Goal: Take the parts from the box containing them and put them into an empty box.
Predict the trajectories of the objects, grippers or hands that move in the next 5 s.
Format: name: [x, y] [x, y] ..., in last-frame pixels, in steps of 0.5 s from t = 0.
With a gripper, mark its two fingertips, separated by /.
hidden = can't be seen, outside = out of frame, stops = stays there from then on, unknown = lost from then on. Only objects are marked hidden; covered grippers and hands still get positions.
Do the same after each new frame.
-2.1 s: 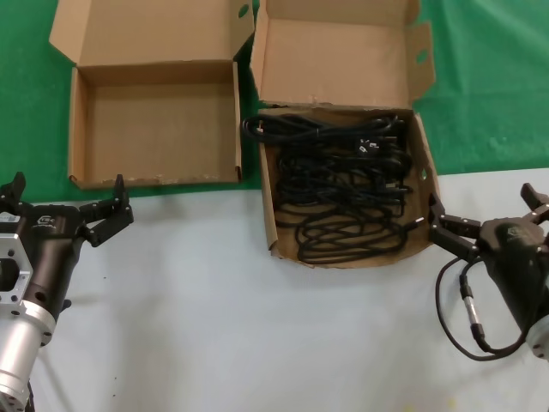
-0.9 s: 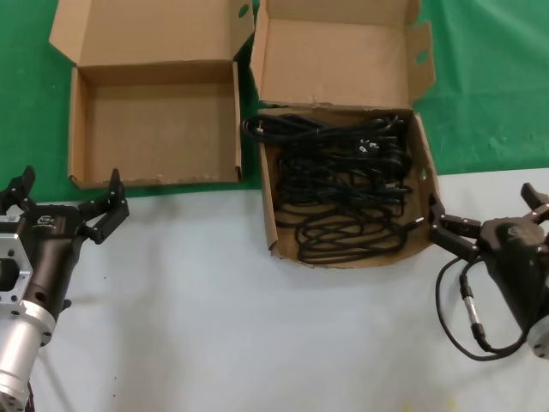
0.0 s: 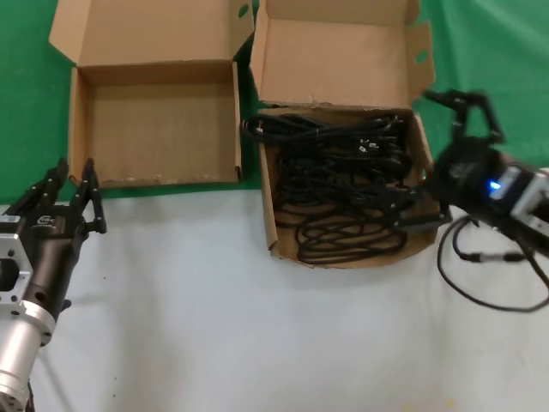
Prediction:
bundled black power cable: [322, 130] [322, 130] [322, 130] [322, 130] [322, 130] [320, 133] [318, 97] [238, 51] [200, 78] [177, 124] [168, 142]
robot's left gripper: [61, 161]/[89, 162] [70, 161]/[81, 161] stops
robot's right gripper: [369, 188]/[421, 98] [349, 185]/[343, 92] [344, 171]/[324, 91] [330, 167]/[311, 104] [314, 156]/[304, 125] [304, 150]/[301, 138] [306, 112]/[304, 102] [231, 60]/[229, 49] [158, 77]/[154, 67] [166, 90]/[159, 70] [236, 53]/outside

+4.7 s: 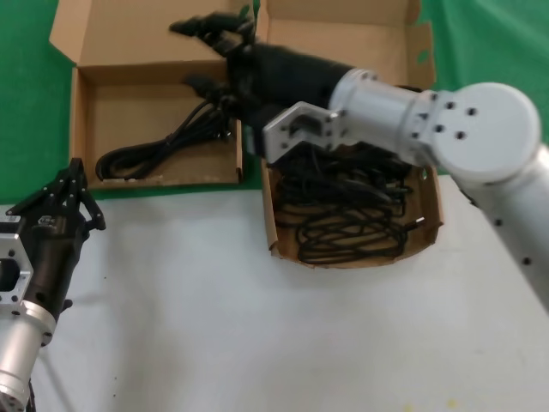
robot's left gripper: [73, 160]/[79, 161] [73, 160]/[79, 161] [71, 161]/[80, 161] [63, 161]/[88, 162] [44, 165]/[105, 167] [28, 171]/[116, 173] [23, 173]/[120, 175] stops
robot's right gripper: [185, 75]/[178, 45] [273, 41]/outside [299, 59]/outside [317, 88]/outside [339, 115]/[413, 42] [366, 142]/[450, 90] [398, 172]/[485, 141] [424, 195]/[513, 181] stops

